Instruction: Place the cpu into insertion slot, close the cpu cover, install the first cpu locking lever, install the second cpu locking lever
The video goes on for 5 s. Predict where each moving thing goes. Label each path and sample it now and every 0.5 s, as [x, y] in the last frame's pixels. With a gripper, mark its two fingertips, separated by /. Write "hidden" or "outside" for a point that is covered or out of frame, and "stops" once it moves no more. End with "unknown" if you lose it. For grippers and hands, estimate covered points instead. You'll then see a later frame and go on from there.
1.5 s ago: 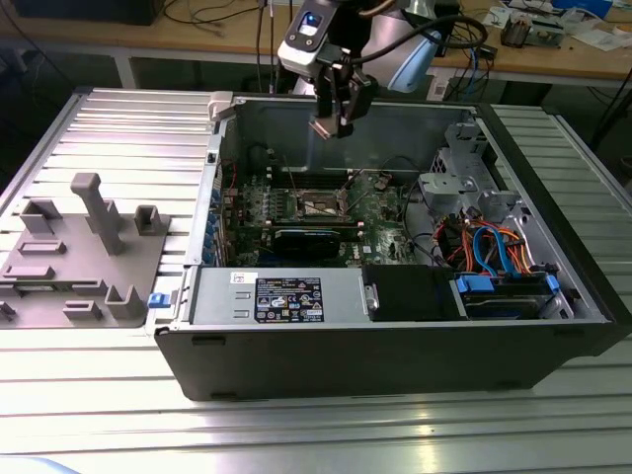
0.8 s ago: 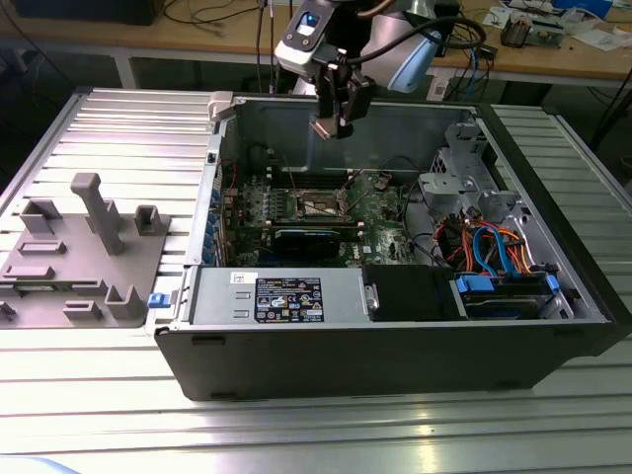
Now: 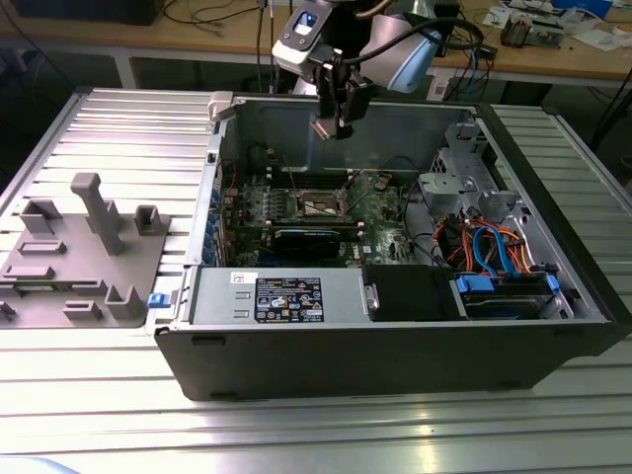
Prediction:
silver CPU chip: [330, 126] [330, 128] [330, 130] [331, 131] [331, 133] [332, 136] [332, 139] stops
gripper: [341, 138]/[327, 121] [340, 139]/[328, 121] [340, 140]/[329, 122] [339, 142]/[330, 124] [338, 146]/[330, 128] [337, 151]/[331, 133] stops

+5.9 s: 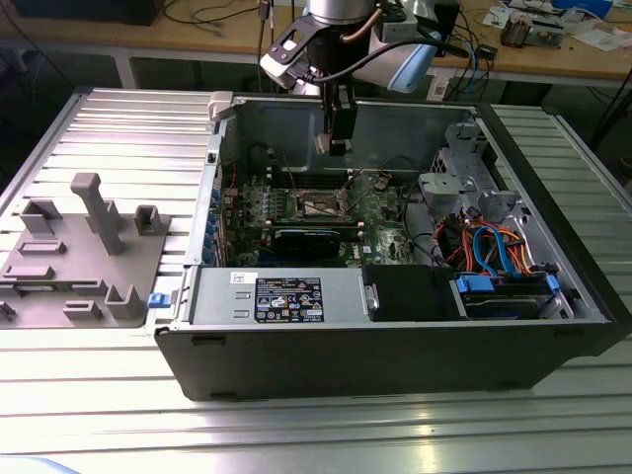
silver CPU chip: [333, 143] [333, 143] [333, 143] [334, 143] [333, 146] [333, 149] [333, 152] [333, 152] stops
gripper: [336, 155]/[331, 137] [336, 156]/[331, 137] [336, 156]/[331, 138] [336, 156]/[331, 138] [336, 159]/[332, 141] [335, 163]/[332, 144] [335, 164]/[333, 146] stops

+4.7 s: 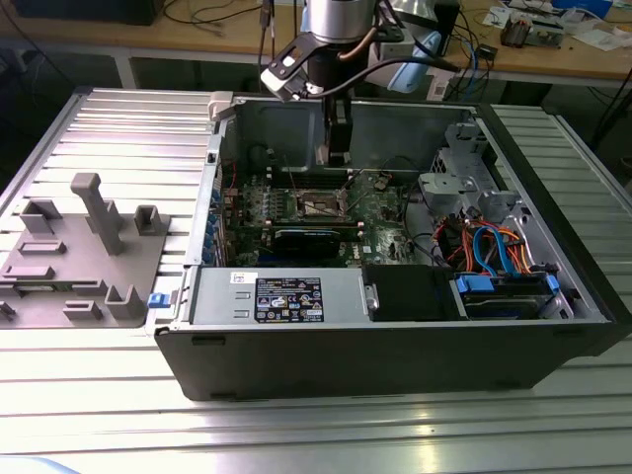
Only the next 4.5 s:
silver CPU chip: [333, 155] [332, 158] [331, 161] [331, 163] [330, 164] [330, 164] [330, 165] [330, 167] stops
gripper: [335, 166]/[332, 148] [334, 170]/[332, 152] [334, 172]/[331, 154] [333, 174]/[331, 156] [332, 175]/[330, 157] [332, 175]/[330, 157] [332, 176]/[330, 158] [332, 178]/[329, 159] [332, 180]/[329, 162] [331, 183]/[329, 165]

